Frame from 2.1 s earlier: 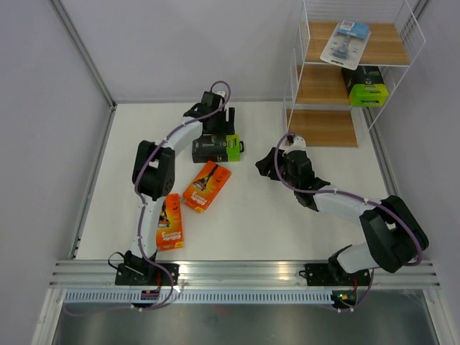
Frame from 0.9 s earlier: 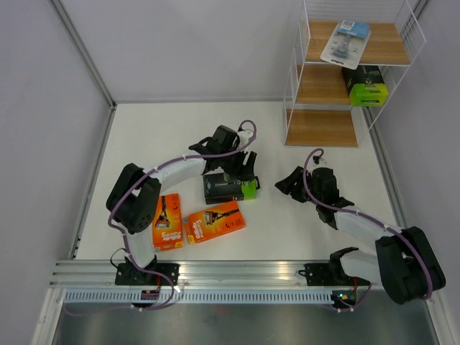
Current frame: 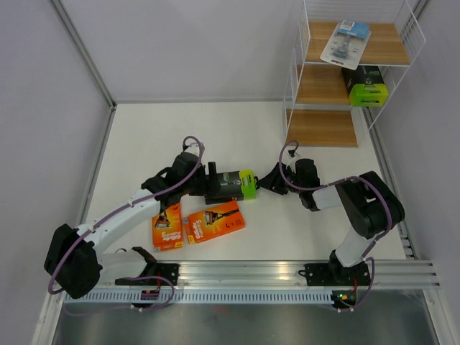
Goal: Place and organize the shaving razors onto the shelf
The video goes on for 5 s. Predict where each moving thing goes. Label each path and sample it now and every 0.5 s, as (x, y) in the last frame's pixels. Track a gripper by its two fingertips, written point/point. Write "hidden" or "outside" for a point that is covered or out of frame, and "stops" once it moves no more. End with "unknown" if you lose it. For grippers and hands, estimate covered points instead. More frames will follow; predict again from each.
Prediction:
black and green razor box: (231, 187) (231, 187) (259, 181) (282, 177) (286, 182) (287, 188) (285, 189) stops
robot's left gripper: (200, 186)/(219, 186) (199, 187)/(219, 187) (195, 194)/(215, 191) (205, 193)/(224, 188) (227, 195)/(245, 195) (220, 200)/(238, 201) (219, 201)/(237, 202) (222, 200)/(241, 201) (220, 203)/(239, 204) (215, 207)/(233, 207) (212, 211)/(231, 211)
robot's right gripper: (257, 183)/(262, 185) (255, 181)/(256, 182) (266, 169)/(266, 169) (299, 162)/(299, 162) (296, 168)/(296, 168) (294, 172)/(294, 172) (290, 168)/(295, 168) (283, 164)/(306, 165) (275, 174)/(300, 172) (272, 179)/(297, 178) (273, 182)/(293, 181)

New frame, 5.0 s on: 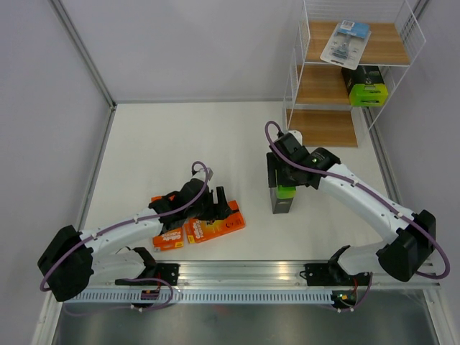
black and green razor box: (283, 189) (283, 187) (301, 165) (320, 139) (330, 122) (339, 105) (326, 100) (321, 94) (322, 87) stops
robot's left gripper: (212, 211)/(231, 211) (211, 210)/(230, 210) (209, 208)/(228, 209) (206, 205)/(226, 206) (207, 201)/(227, 202) (208, 200)/(228, 202) (209, 192)/(230, 195) (212, 185)/(234, 189) (214, 178)/(236, 182) (211, 176)/(233, 181) (206, 184)/(228, 187)
robot's right gripper: (272, 182)/(293, 181) (276, 180)/(289, 179) (304, 147)/(316, 153) (329, 138)/(336, 148) (348, 121)/(351, 132) (345, 112)/(346, 123) (330, 108)/(331, 119) (324, 103)/(323, 112) (326, 92)/(324, 102) (329, 87)/(325, 110) (328, 111)/(333, 133)

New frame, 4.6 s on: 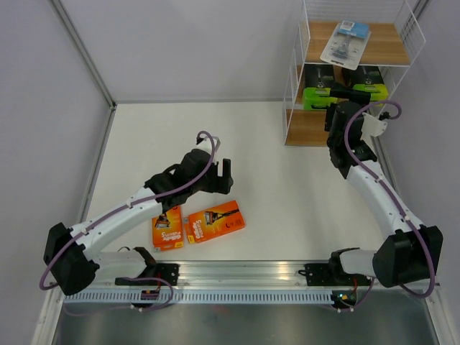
orange razor box: (215, 221) (215, 221) (215, 221) (215, 221) (215, 221) (215, 221) (219, 217) (224, 203) (232, 186) (232, 178) (230, 174)
robot's left gripper: (210, 177)/(232, 181) (204, 189)/(226, 191) (183, 233)/(204, 224) (184, 232)/(194, 222) (182, 234)/(190, 228) (181, 234)/(188, 228) (189, 228)/(193, 224) (198, 212)/(198, 212) (213, 187)/(213, 187) (215, 181)/(215, 181) (212, 175)/(212, 175)
robot's right gripper: (336, 84)/(333, 108) (327, 119)/(332, 135) (268, 188)/(284, 194) (254, 200)/(269, 203) (252, 198)/(267, 201) (251, 198)/(266, 200) (244, 192)/(258, 195) (242, 190)/(258, 197) (240, 180)/(251, 195) (235, 186)/(245, 203) (237, 175)/(240, 194)

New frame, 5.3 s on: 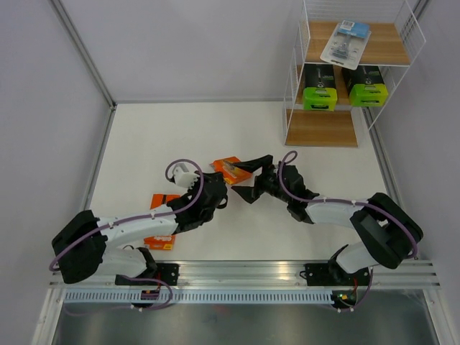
orange razor box: (231, 170) (230, 169) (230, 169) (240, 168) (274, 177) (293, 168) (301, 157) (304, 148) (307, 143) (310, 141) (313, 139)
robot's left gripper: (220, 172)/(220, 172) (224, 170)/(224, 170) (223, 174)/(223, 174) (213, 188)/(226, 173) (180, 193)/(192, 175) (175, 200)/(188, 184) (175, 202)/(191, 187) stops
robot's right gripper: (233, 165)/(233, 186) (238, 164)/(237, 186) (233, 168)/(232, 180) (235, 171)/(235, 176) (276, 181)/(278, 186) (299, 181)/(303, 184) (304, 167)/(307, 170) (306, 153)/(308, 156) (313, 142)/(316, 145) (316, 146)/(327, 158) (315, 172)/(318, 184)

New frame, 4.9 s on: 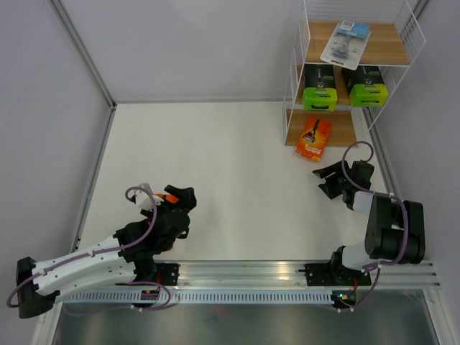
orange razor box: (313, 139) (313, 139) (316, 138) (326, 137) (335, 132) (337, 130) (342, 132) stops
robot's left gripper: (174, 202)/(190, 188) (172, 203)/(187, 189) (171, 204)/(186, 190) (168, 205)/(184, 192) (167, 206)/(184, 192) (168, 207)/(186, 193) (168, 207)/(186, 193) (169, 207)/(185, 193) (168, 208)/(185, 194) (156, 223)/(172, 205) (157, 219)/(179, 205)
robot's right gripper: (314, 171)/(320, 184) (317, 160)/(317, 170) (314, 157)/(313, 161) (321, 155)/(321, 155) (341, 150)/(341, 150) (348, 149)/(348, 149) (354, 152)/(354, 154) (353, 150)/(354, 153) (353, 149)/(353, 151) (351, 139)/(355, 158) (324, 150)/(332, 167)

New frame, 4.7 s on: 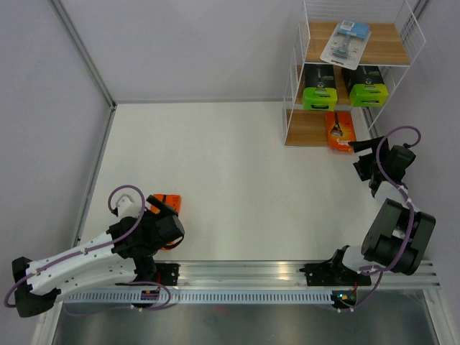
orange razor box: (163, 221) (163, 221) (163, 221) (176, 219) (209, 214) (248, 207) (266, 203) (269, 201) (269, 199) (271, 192) (289, 176)
robot's left gripper: (153, 226)/(170, 207) (160, 209)/(181, 196) (147, 211)/(166, 195) (161, 215)/(174, 202) (193, 210)/(206, 203) (234, 205)/(242, 200) (249, 204)/(254, 198) (249, 204)/(254, 198) (250, 204)/(255, 198) (255, 204)/(261, 198) (234, 193)/(244, 186)
robot's right gripper: (350, 143)/(354, 162) (297, 159)/(308, 174) (255, 180)/(270, 188) (240, 188)/(256, 194) (241, 192)/(258, 198) (267, 204)/(283, 213) (281, 213)/(295, 222) (281, 216)/(290, 222) (281, 215)/(286, 219) (285, 209)/(285, 209) (303, 184)/(303, 184)

